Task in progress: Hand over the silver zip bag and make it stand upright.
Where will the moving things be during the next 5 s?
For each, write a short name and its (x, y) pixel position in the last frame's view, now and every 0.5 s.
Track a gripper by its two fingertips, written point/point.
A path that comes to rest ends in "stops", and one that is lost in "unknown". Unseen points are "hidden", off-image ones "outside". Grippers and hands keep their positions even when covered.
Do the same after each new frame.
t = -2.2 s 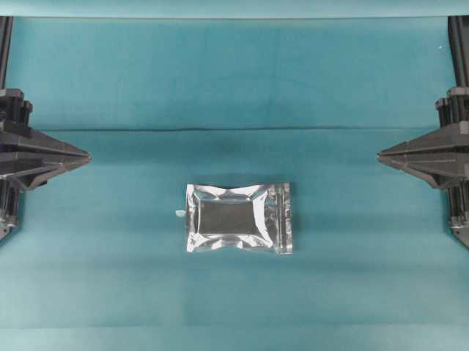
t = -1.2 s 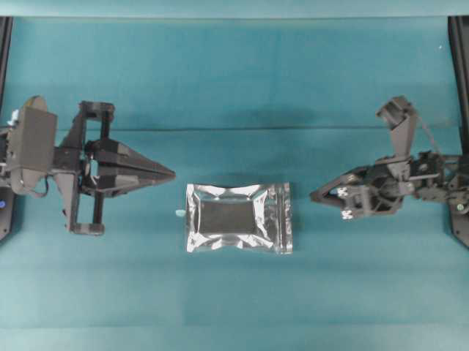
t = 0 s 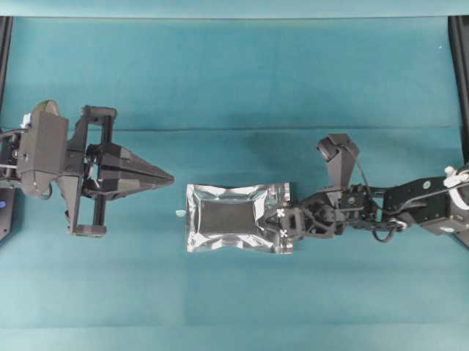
silver zip bag: (239, 218) (239, 218) (237, 211) (254, 203) (256, 206) (244, 207) (239, 195) (237, 196) stops
robot's left gripper: (176, 177)/(176, 178) (176, 178)/(176, 179) (175, 178)/(175, 178) (172, 178)/(172, 179) (155, 178)/(155, 178) (153, 178)/(153, 179) (151, 182)/(151, 183) (150, 184)/(150, 184) (151, 171)/(149, 206) (173, 174)/(173, 219) (207, 179)/(209, 220)
robot's right gripper: (257, 221)/(285, 214) (264, 218)/(283, 214) (272, 204)/(272, 204) (274, 188)/(274, 188) (266, 189)/(266, 189) (243, 195)/(243, 195) (238, 178)/(238, 178) (236, 182)/(236, 182) stops

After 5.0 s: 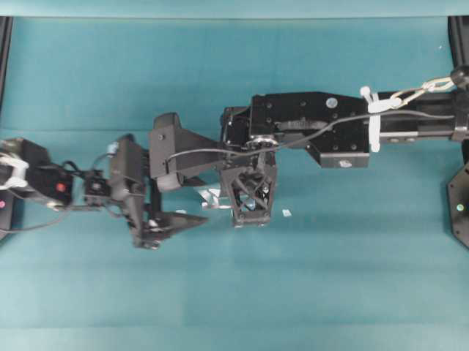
robot's left gripper: (207, 179)/(209, 220) (226, 178)/(230, 219) (246, 175)/(251, 210) (244, 187)/(246, 201) (244, 189)/(246, 203) (244, 190)/(245, 203) (242, 193)/(243, 206) (240, 195)/(241, 209) stops
robot's right gripper: (234, 184)/(234, 184) (234, 184)/(234, 184) (235, 185)/(235, 185) (236, 185)/(236, 185) (237, 190)/(237, 184) (229, 217)/(230, 165) (251, 206)/(256, 153) (286, 207)/(290, 152) (311, 206)/(313, 152) (314, 207)/(316, 154) (314, 207)/(317, 154)

